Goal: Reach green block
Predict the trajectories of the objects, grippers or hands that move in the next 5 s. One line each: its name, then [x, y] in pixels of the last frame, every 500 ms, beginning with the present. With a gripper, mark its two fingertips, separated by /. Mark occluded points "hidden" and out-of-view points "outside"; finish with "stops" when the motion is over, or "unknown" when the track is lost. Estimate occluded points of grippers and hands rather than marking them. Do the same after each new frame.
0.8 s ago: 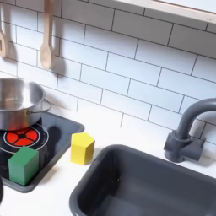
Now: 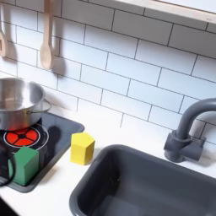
black robot gripper: outside outside [5, 196]/[0, 181] [14, 182]/[0, 167] [20, 173]/[0, 159] [23, 165]/[0, 152] [24, 160]/[0, 147] [24, 160]/[0, 146] [26, 163]/[0, 150] [30, 165]/[0, 151] [35, 167]/[0, 153]

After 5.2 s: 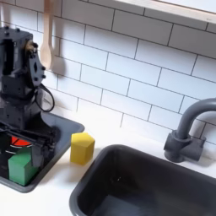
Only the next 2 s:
black robot gripper: [36, 167]/[1, 153] [38, 171]/[4, 158] [37, 176]/[3, 162] [36, 181]/[3, 167] [36, 185]/[4, 172]

